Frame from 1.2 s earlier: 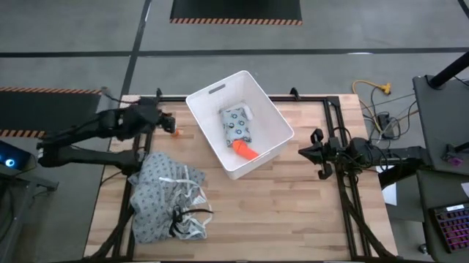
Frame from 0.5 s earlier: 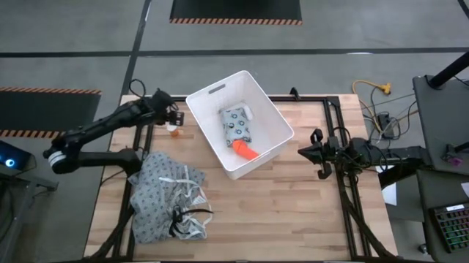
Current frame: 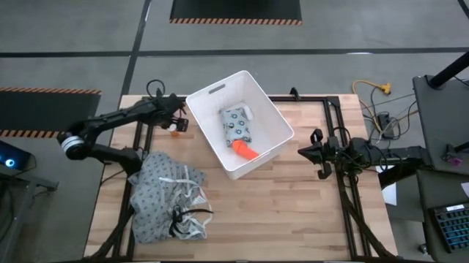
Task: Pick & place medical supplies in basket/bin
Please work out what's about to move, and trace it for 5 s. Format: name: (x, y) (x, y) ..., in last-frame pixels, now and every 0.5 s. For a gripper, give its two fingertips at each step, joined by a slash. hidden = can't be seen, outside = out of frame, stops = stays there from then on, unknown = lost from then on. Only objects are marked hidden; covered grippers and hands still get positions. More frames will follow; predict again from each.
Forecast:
orange pill bottle with white cap: (173, 129) (173, 129) (171, 129) (169, 129) hidden hidden hidden hidden hidden (211, 125) (213, 126)
robot's left gripper: (166, 121)/(180, 124) (168, 125)/(182, 129) (171, 126)/(179, 128) (164, 124)/(172, 127) (165, 84)/(174, 85) (199, 79)/(206, 83) (210, 100)/(215, 106) (208, 104)/(213, 110) (207, 106)/(213, 112) (207, 101)/(215, 111) (218, 87)/(223, 101)

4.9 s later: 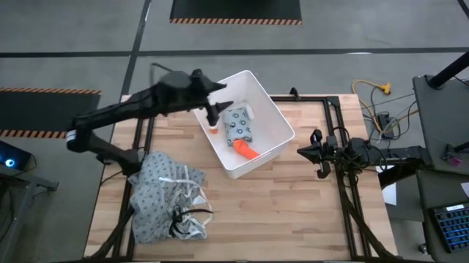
robot's left gripper: (221, 83)/(228, 97) (192, 125)/(192, 133) (182, 151)/(182, 151) (181, 154)/(181, 154) (182, 153)/(182, 153) (184, 155)/(184, 155) (187, 157)/(187, 157) (189, 158)/(189, 158) stops
robot's right gripper: (297, 151)/(297, 151) (297, 151)/(297, 151) (297, 151)/(297, 151) (297, 160)/(297, 160) stops

